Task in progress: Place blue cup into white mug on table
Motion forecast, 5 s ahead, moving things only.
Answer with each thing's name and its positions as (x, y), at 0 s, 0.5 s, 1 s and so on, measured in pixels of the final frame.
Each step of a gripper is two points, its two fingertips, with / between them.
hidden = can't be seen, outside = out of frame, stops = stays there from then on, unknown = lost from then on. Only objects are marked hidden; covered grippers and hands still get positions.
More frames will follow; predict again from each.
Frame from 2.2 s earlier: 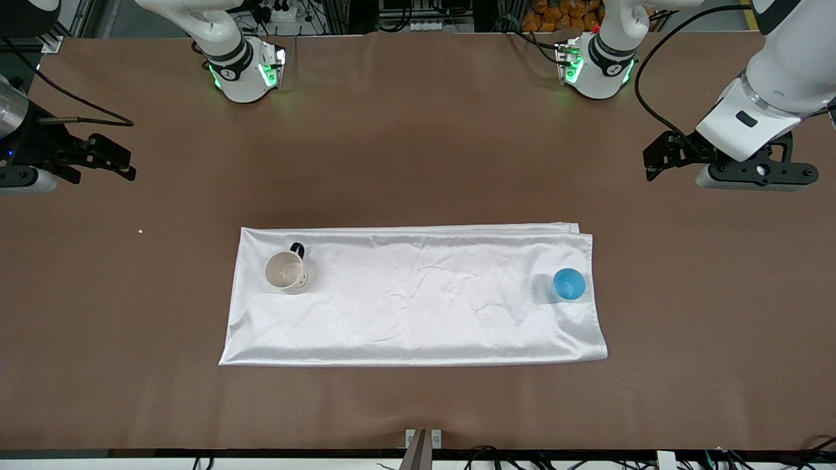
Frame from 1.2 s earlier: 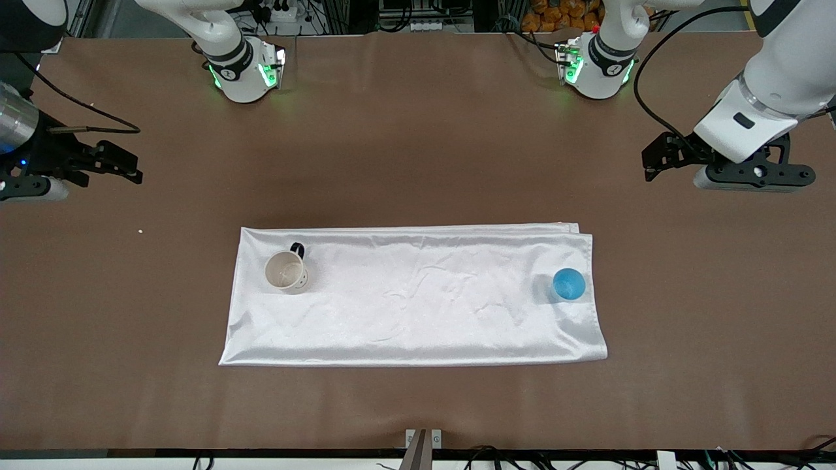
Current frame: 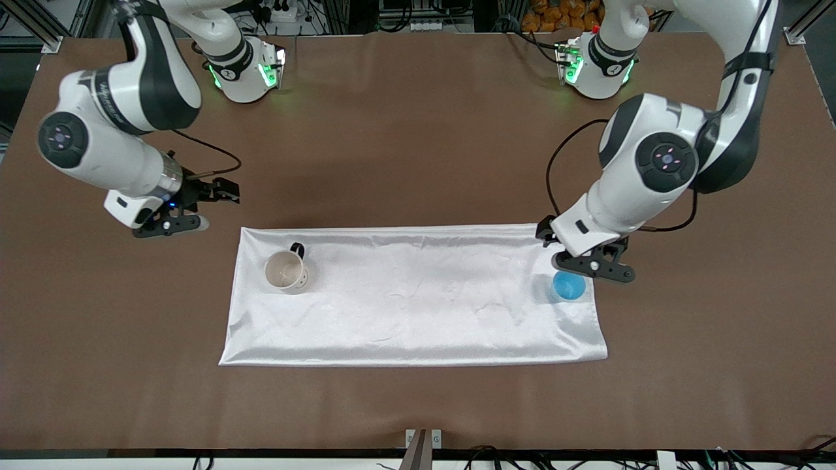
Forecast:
white mug with black handle: (287, 270) (287, 270) (287, 270) (287, 274) (287, 279) (288, 284) (291, 287) (326, 262) (372, 223) (402, 192) (412, 180)
blue cup: (568, 283) hidden (568, 283) (568, 284) (567, 286) (567, 287) (568, 289) (584, 285) (607, 261) (623, 217) (632, 189)
robot's left gripper: (545, 245)/(589, 255) (534, 265)/(574, 276) (530, 269)/(568, 280) (527, 272)/(563, 284) (529, 272)/(564, 284) (542, 277)/(552, 281) (551, 281)/(553, 281) (561, 282)/(563, 282) (581, 260)/(584, 261) (597, 211)/(600, 212) (623, 165)/(625, 165)
robot's right gripper: (198, 207)/(236, 200) (242, 224)/(278, 219) (261, 246)/(295, 242) (271, 257)/(305, 255) (274, 267)/(306, 265) (289, 272)/(296, 272) (295, 271)/(298, 271) (327, 249)/(330, 249) (387, 201)/(390, 201) (410, 174)/(413, 175) (425, 158)/(427, 158)

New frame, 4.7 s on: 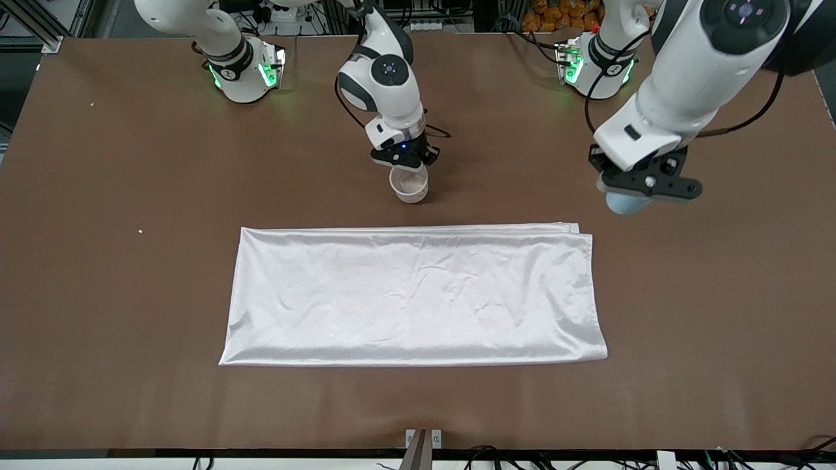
blue cup: (627, 197) (635, 184) (638, 179) (636, 179) (635, 178) (614, 171) (543, 161) (473, 151) (435, 163) (421, 169) (417, 170)
robot's left gripper: (612, 184)/(615, 184) (621, 165)/(624, 166) (621, 165)/(623, 166) (619, 165)/(622, 165) (618, 164)/(621, 165) (596, 157)/(599, 157) (538, 134)/(541, 135) (452, 131)/(454, 132) (419, 151)/(421, 152) (407, 160)/(408, 162) (404, 157)/(405, 158)
robot's right gripper: (418, 167)/(420, 167) (425, 160)/(428, 161) (421, 160)/(439, 167) (423, 150)/(450, 162) (419, 147)/(448, 160) (392, 170)/(422, 183) (317, 219)/(351, 229) (225, 247)/(262, 252) (214, 237)/(250, 239) (196, 223)/(231, 223) (200, 218)/(234, 218)

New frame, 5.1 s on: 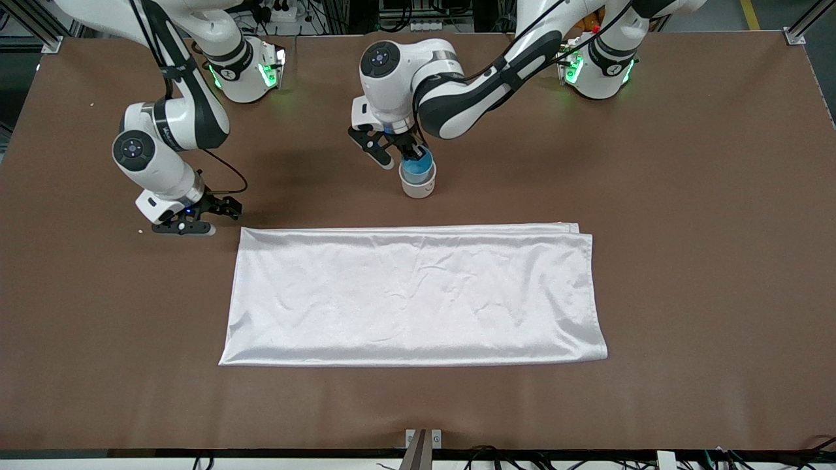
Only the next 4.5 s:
robot's left gripper: (405, 155)/(406, 156) (407, 155)/(409, 157) (399, 148)/(417, 164) (408, 133)/(436, 153) (445, 121)/(484, 135) (523, 133)/(574, 142) (598, 150)/(652, 154) (650, 175)/(704, 175) (658, 184)/(712, 183) (647, 183)/(702, 184)
robot's right gripper: (199, 216)/(234, 217) (193, 208)/(228, 208) (170, 199)/(209, 201) (128, 196)/(171, 198) (122, 206)/(166, 207) (128, 188)/(172, 188) (122, 184)/(166, 183) (103, 182)/(149, 180) (81, 182)/(130, 180) (78, 182)/(127, 180)

